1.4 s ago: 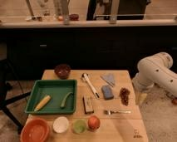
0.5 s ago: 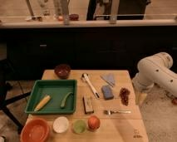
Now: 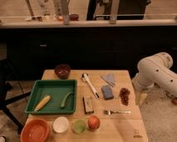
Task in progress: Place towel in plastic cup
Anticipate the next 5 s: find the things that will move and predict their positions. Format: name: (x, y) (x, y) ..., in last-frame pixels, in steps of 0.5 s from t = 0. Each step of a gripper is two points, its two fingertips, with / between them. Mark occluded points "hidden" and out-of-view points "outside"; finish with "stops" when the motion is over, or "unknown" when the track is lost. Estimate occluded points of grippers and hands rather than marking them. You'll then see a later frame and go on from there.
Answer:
robot's right gripper: (137, 103)/(132, 83) (137, 103)/(132, 83) (137, 103)/(132, 83) (137, 103)/(126, 84) (134, 101)/(116, 86) (133, 101)/(115, 86) (125, 92)/(108, 81) (123, 89)/(106, 79) (123, 89)/(106, 79) (121, 86)/(105, 77) (119, 86)/(104, 78)

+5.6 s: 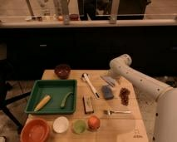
blue-grey folded towel: (109, 79) (109, 79) (109, 79) (109, 79) (109, 79) (109, 80) (109, 80) (108, 80) (107, 80) (104, 81) (103, 85)
robot's right gripper: (118, 84)/(104, 77) (118, 82)/(103, 77) (118, 83)/(104, 77) (118, 83)/(103, 78) (118, 84)/(104, 79) (114, 83)/(107, 81) (111, 82)/(110, 82) (111, 81)/(110, 81) (109, 79)/(108, 79) (106, 80)/(105, 80) (105, 85)/(104, 85)

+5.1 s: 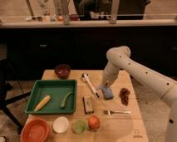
blue-grey folded towel: (103, 87) (103, 87) (101, 88) (94, 95) (89, 101) (87, 106) (85, 112) (85, 112) (80, 116) (78, 121) (78, 125)
robot's right gripper: (105, 87)/(104, 87) (105, 87)/(104, 87) (103, 89)/(102, 89) (99, 95)/(97, 95) (93, 100)/(91, 100) (91, 105)/(90, 105) (87, 110)/(86, 111) (88, 110)/(86, 111) (82, 114)/(81, 115) (81, 120)/(80, 121) (83, 126)/(81, 127)

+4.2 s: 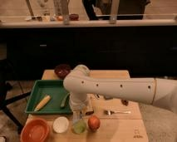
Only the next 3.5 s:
blue-grey folded towel: (78, 119) (78, 122) (78, 126) (77, 130) stops
robot's right gripper: (81, 116)/(80, 117) (82, 123)/(81, 124) (82, 127)/(81, 128) (81, 128)/(80, 128) (83, 127)/(81, 128) (83, 127)/(81, 128) (83, 127)/(81, 128) (86, 126)/(77, 129)

